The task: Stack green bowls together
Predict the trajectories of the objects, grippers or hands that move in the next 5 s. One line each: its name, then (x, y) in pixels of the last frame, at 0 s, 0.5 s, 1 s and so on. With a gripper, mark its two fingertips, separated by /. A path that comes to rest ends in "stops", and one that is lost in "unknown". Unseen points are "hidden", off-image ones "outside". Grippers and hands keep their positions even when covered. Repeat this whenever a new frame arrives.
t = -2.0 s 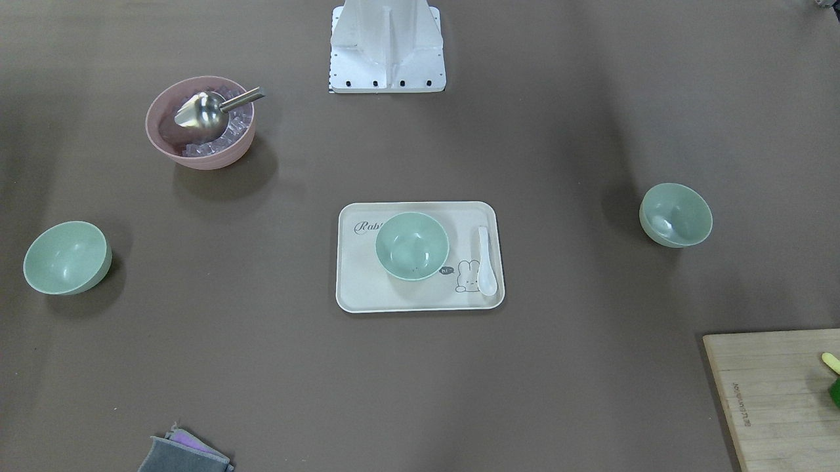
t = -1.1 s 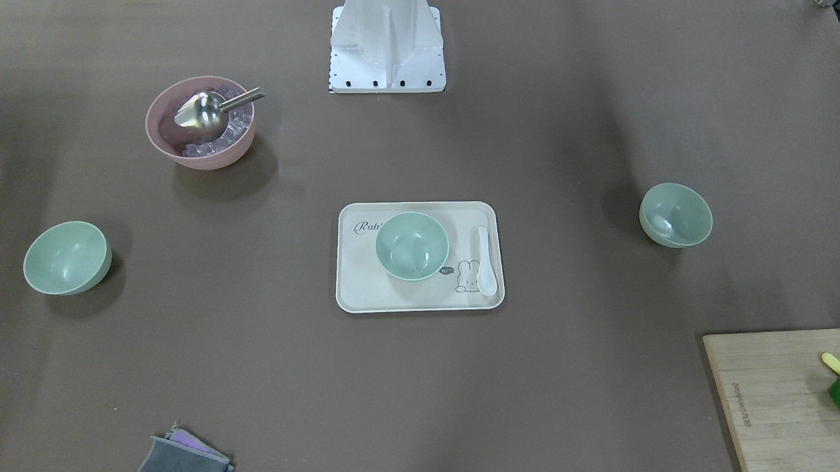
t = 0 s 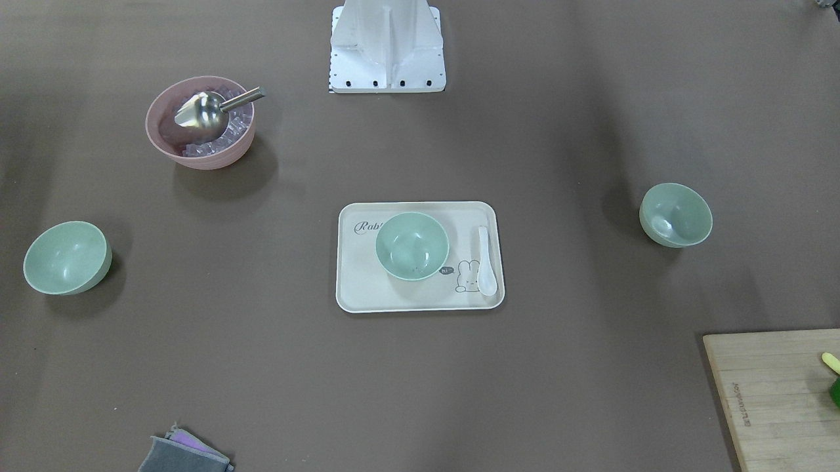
green bowl: (67, 258) (67, 258) (67, 258) (67, 258) (67, 258) (67, 258) (67, 259) (76, 265) (149, 260) (247, 250) (309, 241)
green bowl: (676, 215) (676, 215) (676, 215) (676, 215) (676, 215) (676, 215) (676, 215) (676, 215) (676, 215) (669, 215) (642, 214)
robot's left gripper: outside outside (837, 173)/(796, 170) (808, 178)/(766, 172) (785, 196)/(742, 193) (781, 202)/(738, 200) (780, 204)/(737, 202) (773, 215)/(730, 213) (731, 214)/(691, 210) (710, 212)/(685, 210) (691, 212)/(689, 212)
robot's right gripper: outside outside outside outside outside (43, 261)/outside (45, 267)/(13, 273) (39, 270)/(37, 270) (100, 276)/(97, 276) (218, 247)/(215, 247) (276, 232)/(274, 232)

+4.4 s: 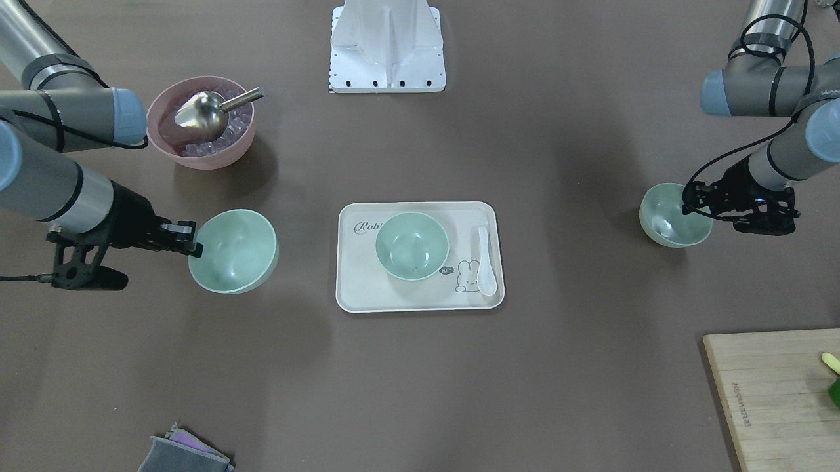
green bowl: (232, 252) (295, 243) (357, 235) (408, 229) (409, 235) (410, 240) stops
green bowl: (676, 215) (648, 215) (620, 214) (591, 213) (557, 212) (523, 211) (489, 213) (456, 222) (423, 232) (407, 236) (407, 236)
robot's left gripper: (716, 212)/(683, 209) (696, 212)/(692, 211) (662, 217)/(660, 216) (626, 213)/(624, 213) (619, 210)/(617, 210) (589, 210)/(587, 210) (509, 205)/(507, 205) (467, 199)/(465, 199) (458, 202)/(456, 202) (464, 219)/(441, 219) (528, 228)/(484, 227)
robot's right gripper: (198, 252)/(195, 252) (260, 236)/(258, 236) (331, 221)/(329, 221) (376, 227)/(374, 227) (386, 234)/(381, 234) (382, 230)/(348, 227) (287, 241)/(244, 238) (183, 258)/(140, 258) (151, 259)/(108, 261) (143, 258)/(100, 260) (105, 265)/(61, 268)

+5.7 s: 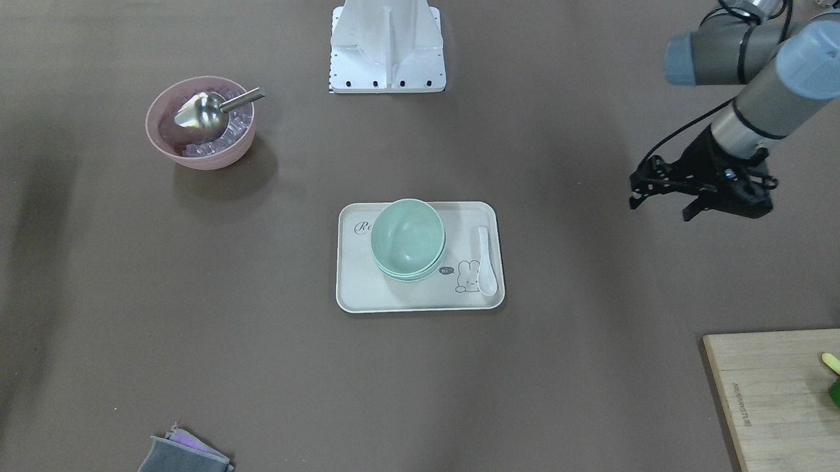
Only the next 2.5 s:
robot's left gripper: (701, 212)/(652, 200) (827, 184)/(775, 170) outside/(807, 146) outside/(814, 142) outside/(814, 140) outside/(807, 136)

